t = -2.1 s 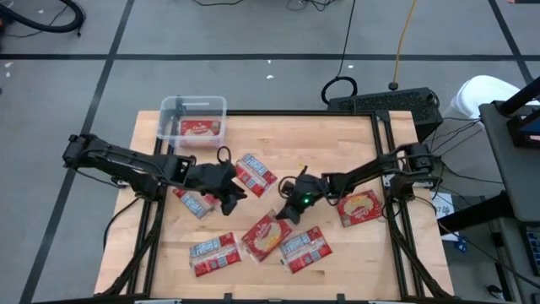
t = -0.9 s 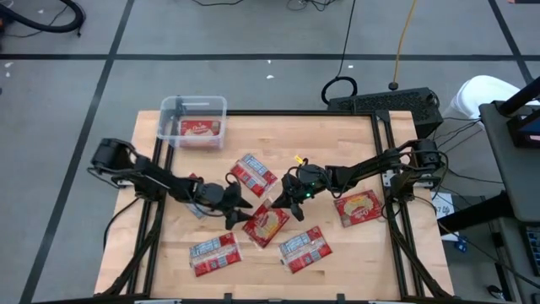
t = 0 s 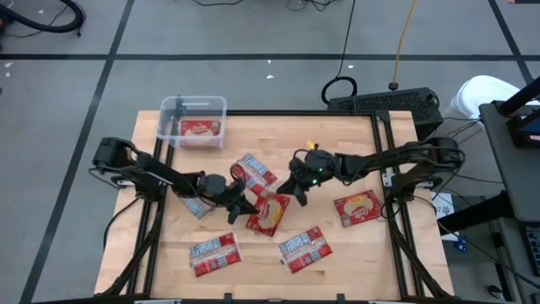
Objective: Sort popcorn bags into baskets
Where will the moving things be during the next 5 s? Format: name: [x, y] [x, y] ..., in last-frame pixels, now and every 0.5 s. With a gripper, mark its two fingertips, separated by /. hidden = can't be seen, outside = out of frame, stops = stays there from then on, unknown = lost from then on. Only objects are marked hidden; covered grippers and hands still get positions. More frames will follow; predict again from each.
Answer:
red popcorn bag: [268, 212] [262, 198] [261, 193] [262, 185] [266, 166] [268, 137] [264, 130] [259, 122] [239, 110] [220, 102] [200, 113]
robot's left gripper: [258, 211]/[258, 212] [253, 197]/[253, 198] [251, 188]/[251, 189] [255, 185]/[255, 186] [245, 155]/[249, 165] [240, 128]/[244, 137] [244, 128]/[245, 130] [237, 121]/[237, 122] [218, 109]/[219, 110] [204, 98]/[205, 99] [185, 106]/[187, 106]
robot's right gripper: [277, 191]/[277, 190] [282, 176]/[284, 169] [272, 181]/[272, 173] [272, 180]/[272, 180] [280, 156]/[280, 156] [283, 131]/[283, 131] [281, 127]/[281, 127] [282, 123]/[282, 120] [283, 129]/[285, 125] stops

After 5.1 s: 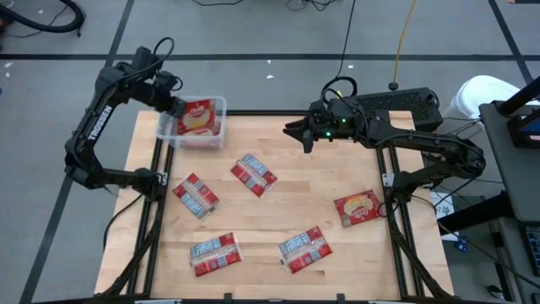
red popcorn bag: [196, 116] [196, 120] [197, 123] [198, 125] [198, 128] stops
robot's left gripper: [182, 110]/[183, 110] [183, 114]/[185, 115] [188, 117]/[189, 117] [187, 114]/[188, 115] [181, 111]/[187, 114] [203, 114]/[207, 117] [235, 122]/[239, 125] [248, 151]/[252, 155] [254, 171]/[258, 175] [255, 177]/[259, 181] [255, 176]/[259, 180]
robot's right gripper: [284, 130]/[286, 126] [285, 134]/[288, 130] [285, 135]/[288, 131] [285, 135]/[288, 130] [285, 134]/[288, 130] [295, 140]/[298, 137] [332, 177]/[338, 170] [341, 203]/[339, 192] [341, 207]/[337, 196] [340, 210]/[337, 199] [331, 206]/[331, 205]

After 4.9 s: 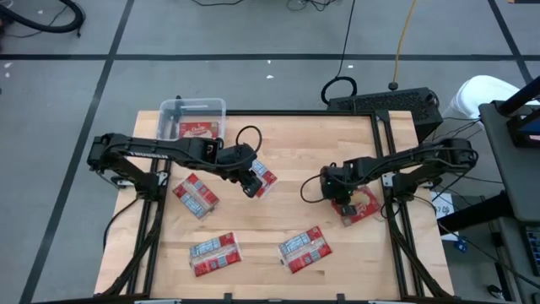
red popcorn bag: [357, 205] [335, 205] [321, 198] [321, 198] [320, 197] [317, 196] [310, 199] [307, 201] [305, 200] stops
robot's left gripper: [255, 176]/[259, 180] [255, 175]/[259, 179] [255, 173]/[259, 177] [254, 175]/[259, 180] [255, 173]/[259, 178] [255, 172]/[259, 177] [268, 173]/[273, 178] [283, 195]/[287, 199] [289, 199]/[292, 204] stops
robot's right gripper: [333, 205]/[333, 204] [314, 194]/[314, 194] [312, 172]/[312, 172] [328, 194]/[335, 190] [332, 195]/[340, 188] [340, 197]/[342, 195] [328, 197]/[328, 197] [325, 202]/[325, 202] [323, 203]/[323, 203] [316, 199]/[318, 198] [312, 198]/[317, 197]

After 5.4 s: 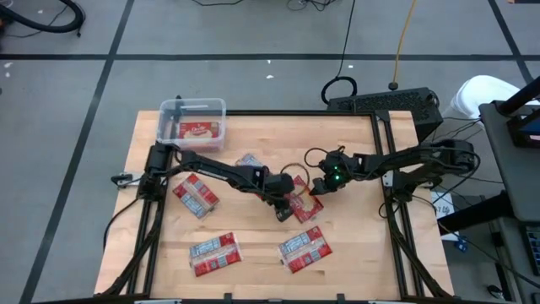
red popcorn bag: [302, 198] [302, 196] [301, 194] [296, 169] [303, 126] [313, 110] [313, 110] [314, 111] [297, 105] [258, 96] [223, 100]
robot's left gripper: [285, 202]/[288, 207] [287, 197]/[290, 202] [285, 194]/[288, 198] [272, 156]/[276, 160] [282, 130]/[286, 135] [281, 121]/[290, 130] [288, 124]/[291, 130] [298, 125]/[298, 127] [285, 117]/[285, 118] [238, 104]/[239, 105] [209, 107]/[210, 108]
robot's right gripper: [309, 194]/[315, 193] [306, 199]/[311, 197] [305, 196]/[305, 196] [301, 168]/[301, 168] [309, 129]/[309, 129] [317, 114]/[317, 114] [317, 116]/[317, 116] [316, 116]/[316, 116] [314, 116]/[315, 112] [306, 127]/[307, 122] [304, 131]/[306, 127]

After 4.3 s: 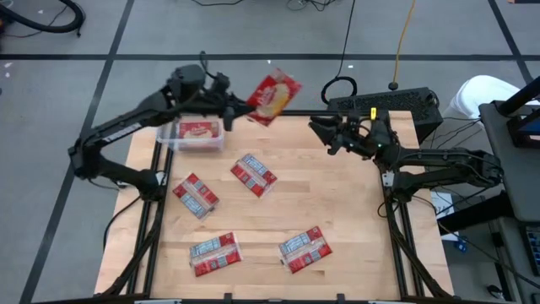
red popcorn bag: [273, 97] [235, 95] [205, 108] [199, 121] [199, 127] stops
robot's left gripper: [256, 108]/[256, 109] [219, 104]/[219, 105] [192, 112]/[192, 112] [181, 120]/[181, 120] [186, 126]/[186, 127] [183, 122]/[184, 126] [189, 127]/[191, 130] [208, 144]/[210, 147] [218, 184]/[220, 189] [247, 211]/[248, 215] [247, 226]/[248, 230]
robot's right gripper: [309, 122]/[310, 118] [304, 130]/[306, 126] [304, 133]/[306, 130] [305, 131]/[307, 128] [305, 131]/[307, 128] [305, 131]/[307, 128] [305, 132]/[307, 129] [301, 156]/[302, 153] [306, 179]/[307, 177] [315, 208]/[317, 205] [328, 235]/[335, 231]

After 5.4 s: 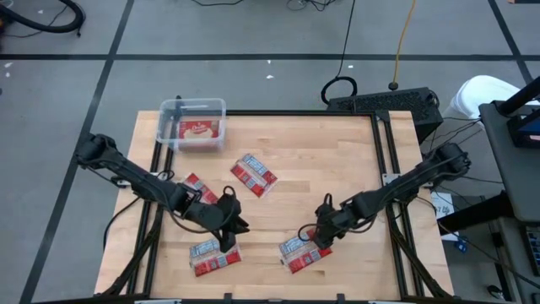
red and blue popcorn bag: [305, 249] [299, 255] [293, 242] [287, 228] [287, 218] [289, 216] [290, 215] [284, 203] [272, 184] [267, 175] [261, 166]
robot's left gripper: [248, 227]/[249, 232] [250, 224]/[251, 229] [251, 223]/[252, 228] [257, 228]/[259, 232] [271, 229]/[272, 234] [275, 203]/[282, 215] [287, 216]/[289, 221] [286, 211]/[286, 213] [264, 179]/[265, 182] [258, 165]/[259, 168] [254, 161]/[254, 164]
robot's right gripper: [320, 243]/[329, 237] [309, 246]/[318, 239] [300, 223]/[300, 223] [290, 209]/[290, 209] [292, 197]/[292, 197] [292, 197]/[292, 197] [291, 196]/[291, 196] [292, 189]/[293, 189] [297, 172]/[299, 172] [278, 167]/[280, 177] [269, 157]/[269, 171]

